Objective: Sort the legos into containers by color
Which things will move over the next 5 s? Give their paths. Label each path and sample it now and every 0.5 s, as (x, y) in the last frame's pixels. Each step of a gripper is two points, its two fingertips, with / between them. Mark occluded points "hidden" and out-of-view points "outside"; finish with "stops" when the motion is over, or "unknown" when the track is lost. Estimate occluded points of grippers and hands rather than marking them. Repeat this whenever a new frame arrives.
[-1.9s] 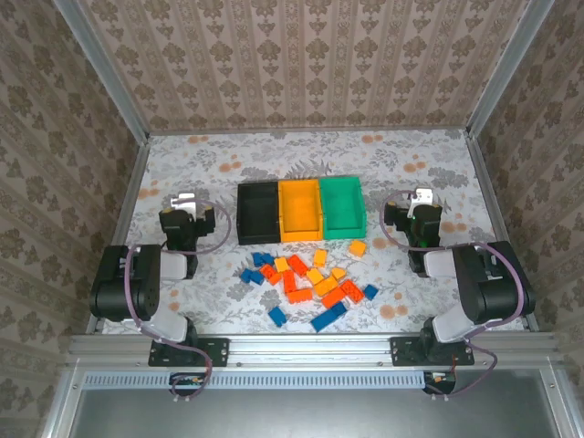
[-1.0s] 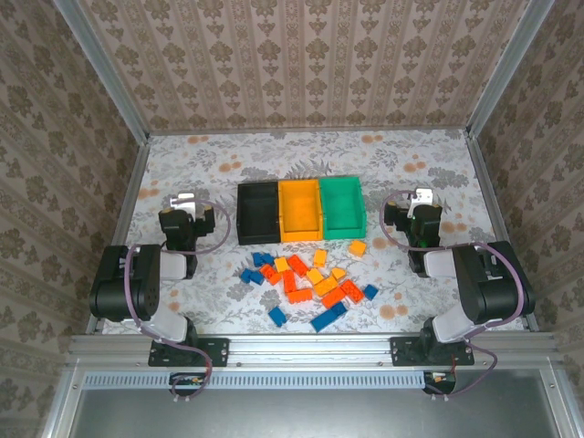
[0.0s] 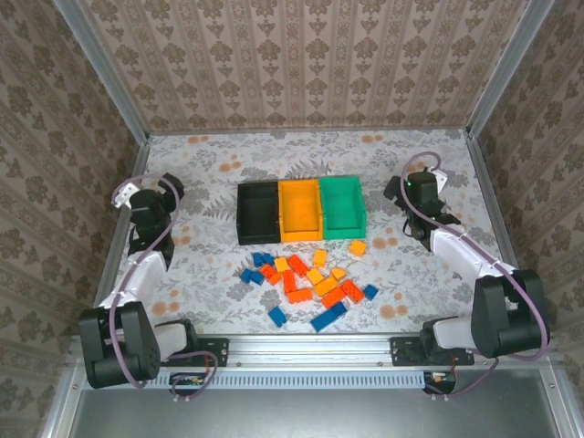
yellow square lego brick: (358, 247) (358, 247) hidden hidden hidden hidden hidden hidden hidden (332, 200) (332, 200)
small blue lego brick: (246, 276) (246, 276) (246, 276) (246, 276) (246, 276) (246, 276) (245, 276) (243, 277) (240, 278) hidden (256, 215)
robot's left gripper: (148, 202)/(168, 178) (190, 211)/(206, 190) (206, 236)/(227, 219) (208, 241)/(229, 224) (212, 248)/(237, 235) (214, 264)/(240, 253) (229, 275)/(254, 270) (228, 273)/(247, 270) (231, 275)/(241, 273) (238, 246)/(243, 245) (252, 204)/(257, 203)
robot's right gripper: (396, 184)/(425, 200) (350, 238)/(379, 245) (351, 244)/(376, 251) (358, 245)/(371, 249) (344, 217)/(357, 219) (327, 201)/(348, 205) (331, 202)/(357, 207) (334, 206)/(359, 211) (334, 206)/(359, 211) (337, 208)/(363, 214) (344, 218)/(369, 224)

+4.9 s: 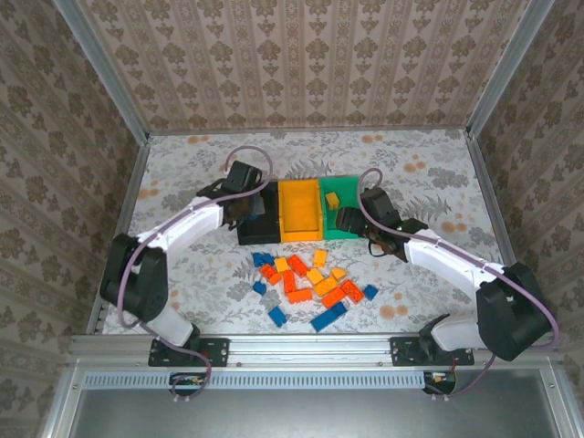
small blue lego brick: (253, 214) (268, 218) hidden (268, 218) stops
orange rectangular lego brick: (352, 291) (352, 291) (352, 291) (352, 291) (352, 291) (352, 291) (352, 291) hidden hidden hidden (297, 211)
blue square lego brick: (370, 292) (370, 292) (370, 292) hidden hidden hidden hidden hidden (368, 276) stops
robot's left gripper: (250, 206)/(255, 205) (247, 199)/(268, 196) (248, 216)/(280, 214) (240, 235)/(272, 231) (240, 236)/(271, 231) (235, 238)/(266, 232) (235, 241)/(265, 234) (235, 238)/(265, 232) (230, 249)/(260, 242) (224, 259)/(253, 251) (242, 278)/(269, 278)
robot's right gripper: (343, 217)/(369, 222) (343, 232)/(369, 236) (339, 276)/(361, 273) (347, 301)/(364, 296) (349, 300)/(368, 296) (348, 289)/(363, 286) (349, 288)/(364, 284) (355, 283)/(365, 281) (302, 224)/(312, 222) (286, 214)/(305, 211) (296, 217)/(320, 215)

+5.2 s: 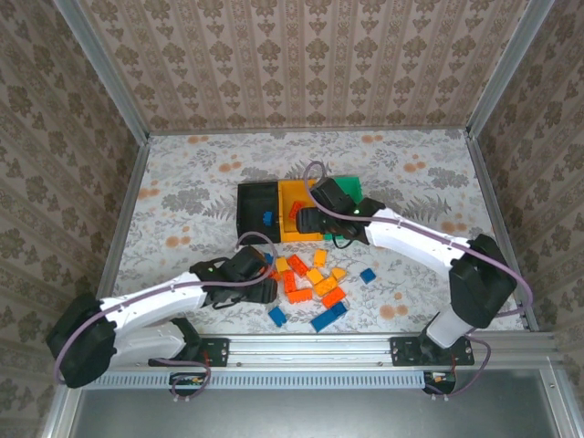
blue square lego brick: (368, 276) (368, 276) (368, 276) (368, 276) (368, 276) (368, 276) hidden hidden hidden (249, 224) (249, 224)
robot's left gripper: (245, 287)/(270, 290) (245, 289)/(263, 292) (253, 279)/(263, 281) (252, 217)/(262, 217) (254, 204)/(275, 203) (253, 207)/(286, 210) (227, 264)/(259, 261) (219, 269)/(250, 263) (224, 274)/(254, 269) (236, 285)/(267, 287) (262, 301)/(287, 315)
robot's right gripper: (303, 220)/(328, 218) (316, 223)/(342, 222) (326, 232)/(352, 231) (339, 241)/(365, 241) (358, 259)/(385, 262) (359, 268)/(384, 271) (358, 273)/(375, 275) (337, 251)/(349, 251) (258, 214)/(269, 212) (242, 207)/(265, 204) (279, 202)/(304, 201)

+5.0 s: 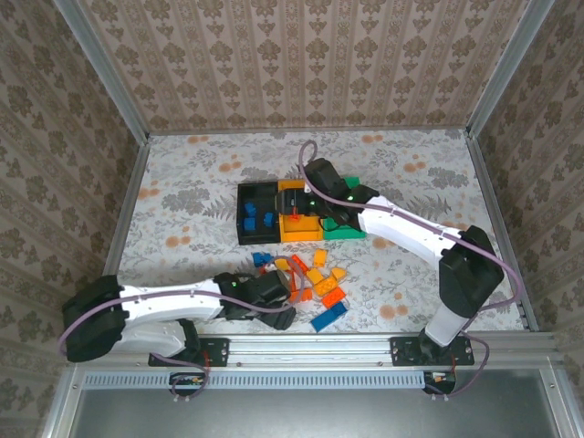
yellow rounded lego brick: (339, 273) (339, 273) (339, 273) (339, 273) (339, 273) (339, 273) hidden hidden hidden hidden (335, 217)
robot's left gripper: (262, 301)/(287, 315) (267, 307)/(282, 316) (263, 289)/(277, 295) (248, 212)/(262, 212) (251, 201)/(277, 200) (257, 212)/(289, 215) (239, 243)/(271, 242) (239, 246)/(270, 245) (235, 257)/(267, 255) (239, 266)/(268, 265) (254, 276)/(276, 277)
robot's right gripper: (280, 202)/(304, 202) (294, 205)/(319, 205) (304, 209)/(329, 210) (316, 220)/(342, 221) (331, 245)/(356, 246) (333, 266)/(356, 266) (334, 274)/(352, 273) (341, 269)/(352, 268) (335, 207)/(345, 208) (326, 198)/(349, 202) (329, 203)/(353, 207)

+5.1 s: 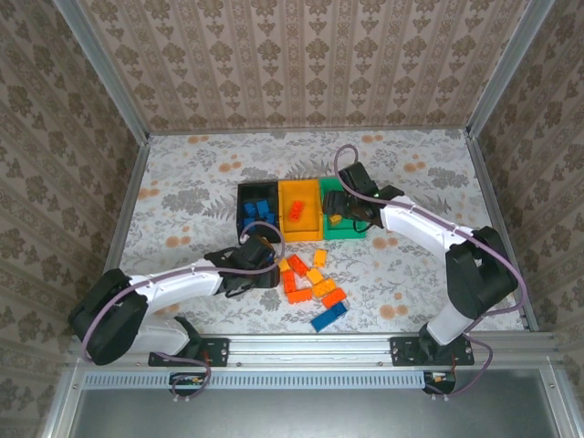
yellow square lego brick: (319, 257) (319, 257) (319, 257) (319, 257) hidden hidden hidden hidden hidden hidden (337, 213)
robot's left gripper: (253, 274)/(273, 275) (235, 275)/(263, 274) (243, 270)/(260, 270) (247, 271)/(257, 271) (296, 208)/(306, 209) (295, 201)/(316, 202) (270, 208)/(302, 209) (235, 254)/(266, 251) (236, 258)/(267, 254) (241, 263)/(271, 260) (247, 261)/(276, 259)
robot's right gripper: (330, 204)/(354, 208) (332, 204)/(356, 207) (336, 204)/(361, 208) (339, 208)/(363, 212) (348, 224)/(373, 228) (339, 248)/(364, 249) (317, 256)/(341, 257) (315, 254)/(329, 255) (340, 235)/(350, 237) (338, 201)/(349, 203) (332, 196)/(355, 200)

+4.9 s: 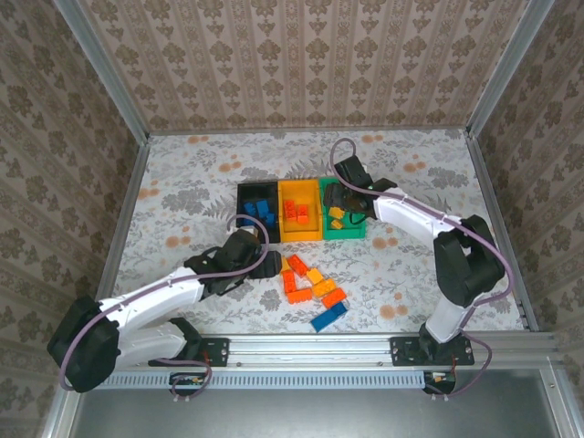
yellow square lego brick: (282, 265) hidden hidden hidden hidden (347, 211) (347, 210) (348, 209) (348, 209) hidden hidden
orange rectangular lego brick: (297, 266) (297, 266) (305, 261) (308, 259) (308, 259) (308, 259) hidden hidden hidden hidden (301, 221)
robot's left gripper: (246, 262)/(275, 260) (266, 260)/(290, 260) (273, 265)/(284, 265) (287, 243)/(296, 243) (336, 195)/(345, 196) (321, 195)/(351, 198) (246, 239)/(277, 239) (220, 264)/(250, 258) (219, 264)/(250, 257) (229, 264)/(259, 259) (248, 266)/(278, 268)
robot's right gripper: (331, 196)/(353, 200) (340, 208)/(363, 213) (343, 209)/(366, 213) (352, 219)/(375, 224) (364, 237)/(388, 243) (347, 253)/(372, 255) (308, 264)/(331, 257) (302, 260)/(317, 255) (300, 238)/(309, 235) (294, 198)/(304, 197) (287, 197)/(310, 196)

